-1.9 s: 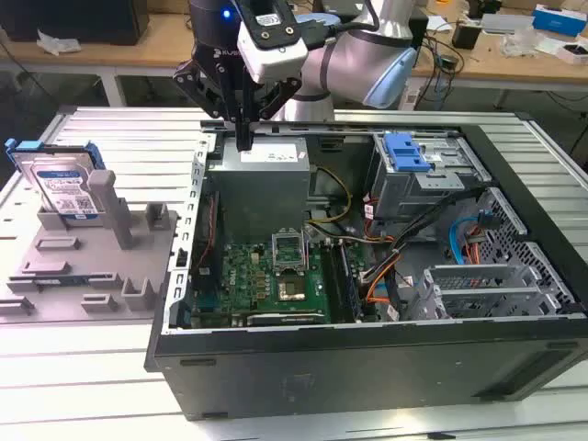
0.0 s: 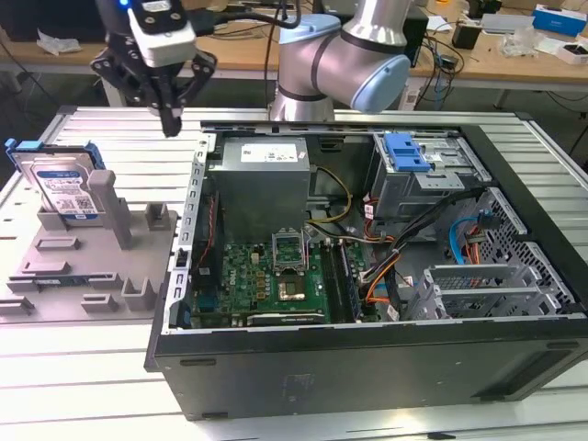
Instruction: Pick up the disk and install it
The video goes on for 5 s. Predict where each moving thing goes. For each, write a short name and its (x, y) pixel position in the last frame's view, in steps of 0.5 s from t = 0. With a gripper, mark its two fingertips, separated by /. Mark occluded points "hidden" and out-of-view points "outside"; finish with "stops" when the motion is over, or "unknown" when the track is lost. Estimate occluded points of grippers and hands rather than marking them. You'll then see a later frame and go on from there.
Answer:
gripper: (174, 133)/(173, 133) (146, 130)/(146, 129) (122, 126)/(121, 126) (103, 124)/(103, 124) (79, 121)/(79, 121) (64, 119)/(64, 119) stops

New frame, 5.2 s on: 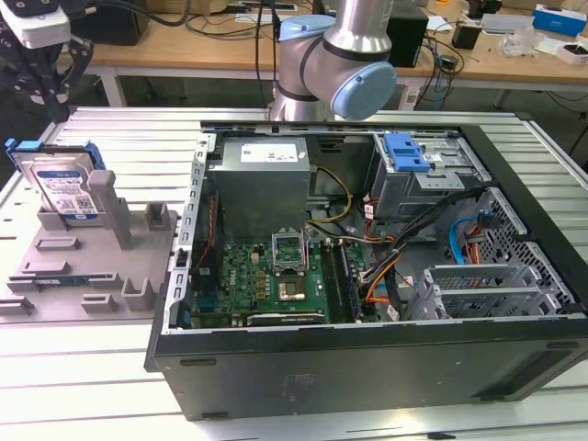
gripper: (62, 120)/(61, 120) (63, 121)/(59, 122) (74, 119)/(46, 126) (76, 119)/(44, 128) (75, 120)/(45, 131) (76, 119)/(42, 134) (75, 120)/(44, 136) (76, 121)/(48, 139) (75, 122)/(51, 140) (74, 123)/(54, 142) (73, 123)/(56, 143)

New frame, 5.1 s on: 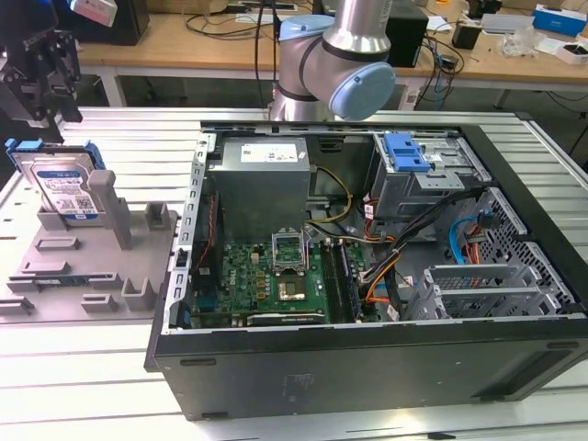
gripper: (73, 123)/(56, 143) (77, 117)/(60, 135) (78, 115)/(64, 133) (56, 118)/(41, 136) (43, 120)/(28, 138) (37, 124)/(23, 142) (34, 129)/(20, 148) (34, 130)/(20, 149) (34, 131)/(21, 150) (35, 133)/(22, 152) (37, 136)/(24, 155)

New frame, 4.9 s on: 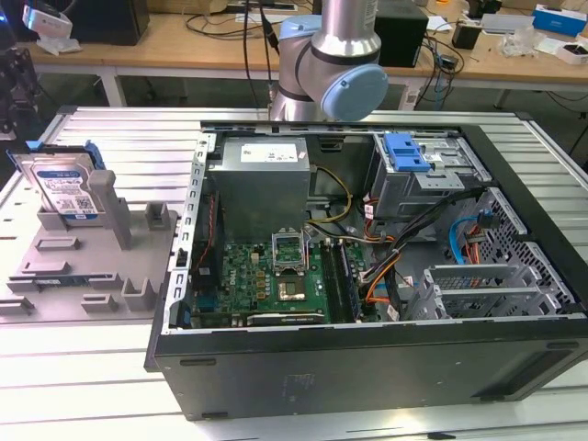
gripper: (37, 135)/(23, 154) (39, 140)/(26, 159) (40, 142)/(27, 161) (42, 145)/(29, 164) (44, 148)/(31, 167) (45, 150)/(32, 169) (45, 152)/(33, 171) (46, 154)/(34, 173) (46, 155)/(34, 174) (46, 158)/(36, 174) (45, 161)/(37, 174)

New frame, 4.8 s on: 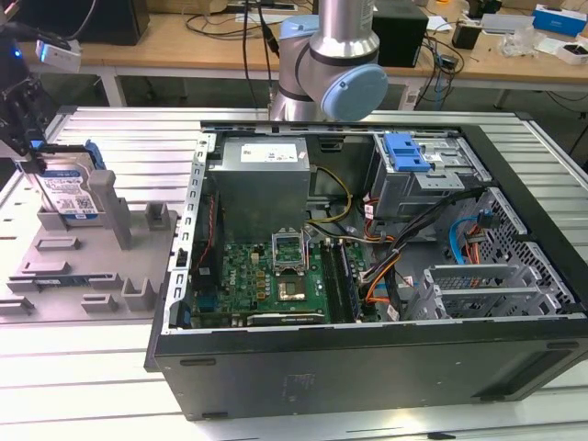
hard disk in blue caddy: (64, 185) (64, 185) (64, 185) (64, 185) (64, 185) (64, 186) (64, 186) (64, 185) (64, 183) (62, 179) (59, 173)

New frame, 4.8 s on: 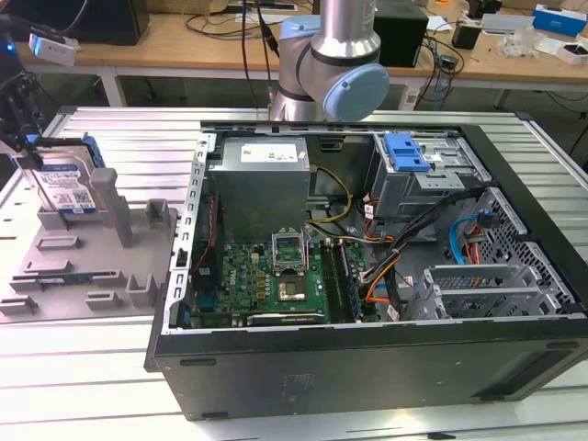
hard disk in blue caddy: (62, 177) (55, 166) (49, 153) (43, 140) (35, 119) (27, 98) (19, 78) (14, 65) (13, 63) (12, 62) (22, 64)
gripper: (41, 156)/(34, 168) (36, 147)/(29, 159) (25, 127)/(17, 139) (15, 109)/(6, 121) (5, 90)/outside outside outside outside outside outside outside

